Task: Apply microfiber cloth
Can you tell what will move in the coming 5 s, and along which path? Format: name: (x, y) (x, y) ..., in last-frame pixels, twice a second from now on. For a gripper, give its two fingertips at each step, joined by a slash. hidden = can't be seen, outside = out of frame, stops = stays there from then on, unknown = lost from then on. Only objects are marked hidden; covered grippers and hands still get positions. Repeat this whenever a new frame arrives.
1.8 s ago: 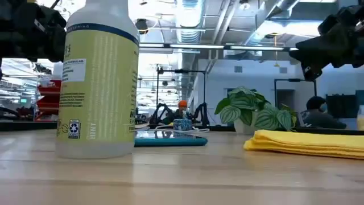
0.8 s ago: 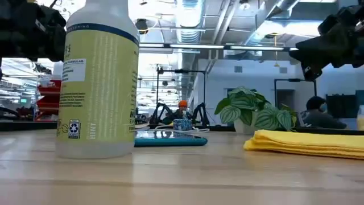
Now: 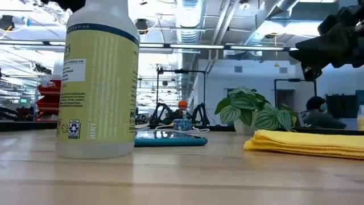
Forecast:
spray cleaner bottle with yellow-green label: (99, 73) (99, 73) (99, 73) (102, 73) (105, 73) (110, 73) (108, 72) (116, 47) (82, 27) (22, 37) (66, 67)

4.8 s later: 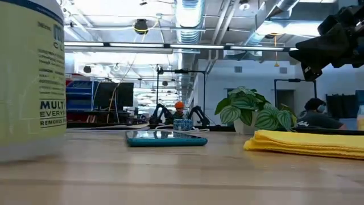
spray cleaner bottle with yellow-green label: (17, 64) (114, 70) (113, 71) (112, 71) (105, 71) (105, 71) (105, 71) (104, 71) (102, 70) (99, 69) (40, 51)

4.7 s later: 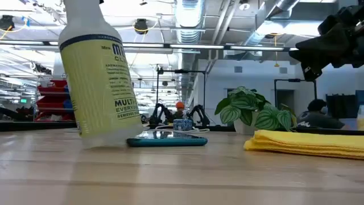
spray cleaner bottle with yellow-green label: (97, 68) (2, 40) (2, 68) (8, 69) (9, 70) (8, 72) (5, 72) (7, 73) stops

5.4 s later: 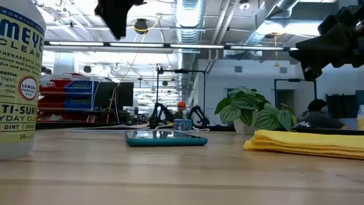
folded yellow microfiber cloth: (314, 145) (314, 145) (314, 145) (314, 145) (314, 145) (311, 142) (304, 133) (295, 131) (292, 139) stops
left gripper: (141, 4)/(121, 39) (122, 34)/(115, 47) (113, 47)/(110, 58) (107, 55)/(105, 68) (105, 57)/(104, 70) (106, 56)/(104, 70) (106, 56)/(104, 69) (106, 56)/(104, 69) (106, 57)/(104, 70) (105, 60)/(104, 73) (96, 76)/(100, 84)
right gripper: (296, 45)/(289, 54) (296, 37)/(288, 46) (306, 38)/(294, 37) (319, 43)/(301, 27) (325, 95)/(304, 83) (320, 137)/(301, 133) (293, 125)/(284, 121) (275, 112)/(266, 110) (273, 117)/(257, 114) (255, 118)/(249, 115) (211, 98)/(212, 101)

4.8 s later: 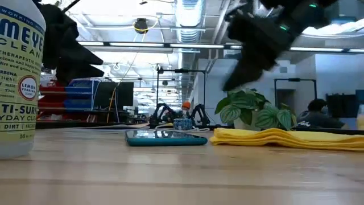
teal tablet: (165, 138) (165, 138) (166, 138) (170, 138) (171, 136) (172, 135) (173, 131) (175, 123) (187, 117) (249, 71) (237, 93)
left gripper: (103, 63)/(104, 74) (83, 101)/(93, 102) (103, 128)/(109, 128) (124, 138)/(129, 136) (125, 139)/(130, 136) (126, 139)/(131, 137) (128, 139)/(133, 136) (133, 138)/(137, 135) (148, 129)/(151, 126) (125, 113)/(128, 110) (125, 117)/(129, 114)
right gripper: (227, 90)/(223, 89) (183, 113)/(193, 124) (171, 123)/(187, 134) (165, 123)/(182, 132) (166, 120)/(183, 130) (167, 118)/(184, 128) (166, 114)/(183, 124) (161, 106)/(181, 117) (167, 102)/(171, 105) (230, 54)/(234, 55) (216, 72)/(219, 73)

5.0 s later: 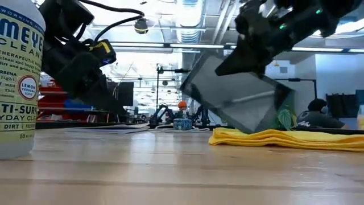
folded yellow microfiber cloth: (290, 138) (272, 139) stops
teal tablet: (237, 93) (209, 93) (230, 63) (252, 55) (214, 24) (204, 25) (201, 34) (204, 37) (222, 46) (254, 50) (266, 51)
left gripper: (125, 117)/(129, 114) (125, 117)/(129, 114) (124, 118)/(127, 115) (153, 54)/(153, 51) (177, 30)/(176, 20) (189, 15)/(186, 7) (189, 14)/(187, 11) (189, 18)/(186, 15) (186, 32)/(183, 30) outside outside
right gripper: (216, 72)/(219, 73) (188, 72)/(192, 73) (209, 40)/(213, 42) (235, 31)/(239, 34) (206, 1)/(210, 3) (200, 8)/(205, 8) (203, 27)/(207, 27) (204, 36)/(208, 36) (214, 41)/(218, 42) (242, 48)/(245, 49) (252, 50)/(255, 51)

